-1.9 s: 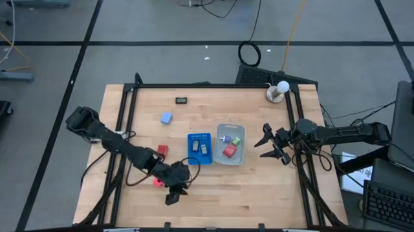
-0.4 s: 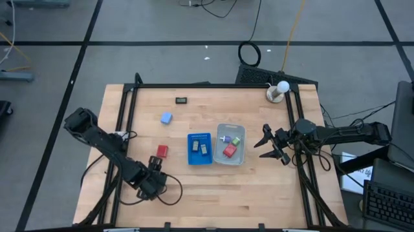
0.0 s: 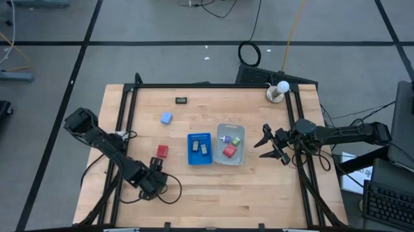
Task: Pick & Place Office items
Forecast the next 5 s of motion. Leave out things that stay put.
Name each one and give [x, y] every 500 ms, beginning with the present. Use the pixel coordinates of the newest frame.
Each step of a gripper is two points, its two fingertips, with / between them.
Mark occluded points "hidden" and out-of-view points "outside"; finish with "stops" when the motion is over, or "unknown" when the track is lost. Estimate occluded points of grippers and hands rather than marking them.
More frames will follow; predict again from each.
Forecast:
pink pencil sharpener: hidden hidden [159, 182] [160, 183] [162, 181] [168, 179] [179, 171] [186, 150] [183, 129] [193, 130] [203, 134]
robot's left gripper: [160, 174]/[156, 185] [160, 174]/[156, 185] [160, 176]/[157, 186] [162, 177]/[161, 185] [168, 176]/[168, 183] [170, 173]/[170, 179] [185, 166]/[185, 173] [189, 147]/[189, 154] [184, 123]/[186, 130] [196, 127]/[196, 134] [206, 133]/[206, 141]
robot's right gripper: [259, 156]/[254, 147] [259, 156]/[254, 147] [259, 156]/[254, 147] [259, 156]/[254, 147] [259, 156]/[254, 147] [259, 156]/[254, 147] [259, 156]/[254, 147] [259, 156]/[254, 147] [252, 146]/[249, 138] [238, 137]/[237, 128] [214, 140]/[214, 130]

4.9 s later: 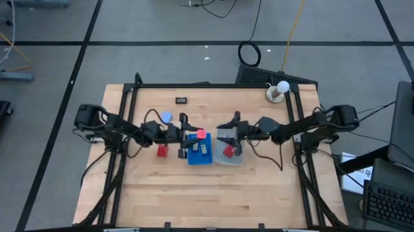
pink pencil sharpener: [201, 134] [208, 136] [215, 138] [216, 138] [216, 138] [216, 138] [216, 138] [221, 137] [228, 134] [234, 131] [239, 132]
robot's left gripper: [204, 131]/[204, 139] [216, 136]/[215, 144] [219, 136]/[218, 144] [219, 134]/[218, 144] [219, 135]/[218, 144] [218, 134]/[217, 148] [213, 130]/[212, 148] [199, 117]/[201, 133] [185, 114]/[188, 129] [172, 117]/[175, 130] [170, 116]/[173, 130]
robot's right gripper: [217, 137]/[217, 127] [212, 144]/[212, 130] [212, 145]/[212, 134] [212, 143]/[212, 136] [212, 143]/[212, 136] [212, 143]/[212, 136] [212, 143]/[212, 136] [215, 141]/[215, 133] [222, 140]/[222, 133] [230, 137]/[231, 130] [237, 137]/[238, 130]

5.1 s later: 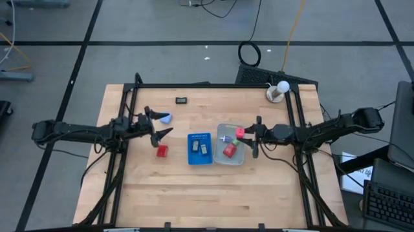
pink pencil sharpener: [240, 133] [234, 138] [225, 143] [224, 145] stops
robot's right gripper: [237, 137]/[238, 131] [232, 143]/[233, 137] [223, 149]/[224, 143] [224, 149]/[225, 143] [224, 149]/[225, 143] [219, 155]/[218, 148] [229, 154]/[227, 147] [242, 142]/[241, 134] [250, 138]/[250, 131] stops

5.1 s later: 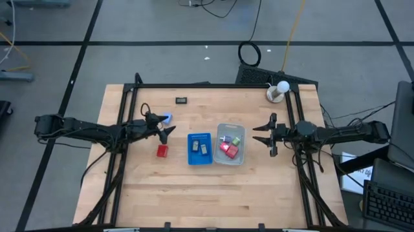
light blue pencil sharpener: [166, 118] [166, 118] [166, 118] [167, 117] [170, 117] [170, 117] hidden hidden hidden [170, 115] [181, 124]
robot's left gripper: [169, 117]/[176, 126] [169, 118]/[176, 127] [158, 116]/[168, 121] [157, 114]/[168, 119] [161, 116]/[172, 120] [166, 117]/[176, 121] [167, 120]/[177, 124] [165, 120]/[176, 125] [166, 121]/[173, 125] [165, 115]/[172, 120] [180, 123]/[184, 129]

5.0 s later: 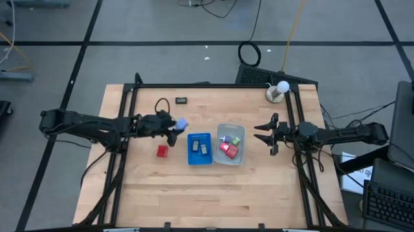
light blue pencil sharpener: [181, 124] [188, 139] [194, 145] [197, 147] [197, 150] [197, 153] [197, 155] [197, 155] [200, 155] [208, 154] [216, 152]
robot's left gripper: [180, 123]/[184, 129] [189, 137]/[189, 144] [195, 145]/[195, 151] [198, 147]/[197, 153] [198, 149]/[197, 154] [197, 152]/[196, 157] [198, 155]/[196, 160] [198, 153]/[197, 159] [199, 152]/[197, 158] [198, 135]/[194, 144] [191, 128]/[187, 139]
robot's right gripper: [254, 136]/[254, 129] [250, 134]/[251, 128] [237, 134]/[238, 127] [217, 142]/[217, 133] [202, 155]/[201, 142] [200, 157]/[199, 147] [201, 157]/[199, 150] [201, 157]/[199, 149] [201, 158]/[200, 152] [202, 160]/[200, 154] [216, 155]/[214, 149]

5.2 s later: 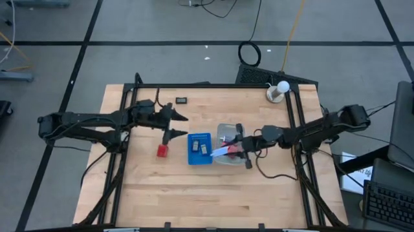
light blue pencil sharpener: [219, 151] [226, 142] [227, 137] [227, 132] [227, 131] [230, 132] stops
robot's left gripper: [189, 120]/[188, 133] [182, 115]/[184, 126] [174, 114]/[176, 126] stops
robot's right gripper: [223, 153]/[221, 148] [231, 144]/[230, 138] [232, 138]/[232, 133] [229, 135]/[230, 131] [230, 134]/[231, 130] [230, 134]/[232, 129] [229, 133]/[231, 128] [229, 136]/[230, 130] [240, 144]/[238, 137] [249, 143]/[247, 136] [254, 139]/[254, 132]

